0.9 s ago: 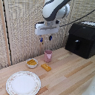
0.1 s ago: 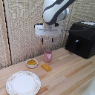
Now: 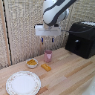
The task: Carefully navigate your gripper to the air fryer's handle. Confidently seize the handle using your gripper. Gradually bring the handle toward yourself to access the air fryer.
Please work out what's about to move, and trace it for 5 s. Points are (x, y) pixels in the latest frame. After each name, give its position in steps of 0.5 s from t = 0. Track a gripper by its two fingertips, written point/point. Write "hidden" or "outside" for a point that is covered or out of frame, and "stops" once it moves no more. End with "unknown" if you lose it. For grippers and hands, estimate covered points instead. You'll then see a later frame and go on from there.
gripper: (52, 41)/(43, 41) (54, 43)/(46, 42) (57, 44)/(50, 42) (61, 43)/(56, 41) (67, 39)/(62, 37) (72, 38)/(67, 36) (77, 41)/(71, 38) (79, 41)/(73, 39) (81, 44)/(74, 42) (79, 45)/(74, 44) (79, 45)/(75, 45)

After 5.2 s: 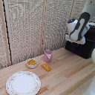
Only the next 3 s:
black air fryer basket with handle: (81, 44) (81, 45) (80, 45) (78, 46) (77, 47) (75, 48) (74, 49)
gripper: (79, 46)/(75, 45) (78, 47)/(74, 46) (75, 48)/(72, 47) (74, 49)/(71, 48) (72, 51)/(69, 49) (69, 52)/(66, 51) (66, 53)/(63, 52)

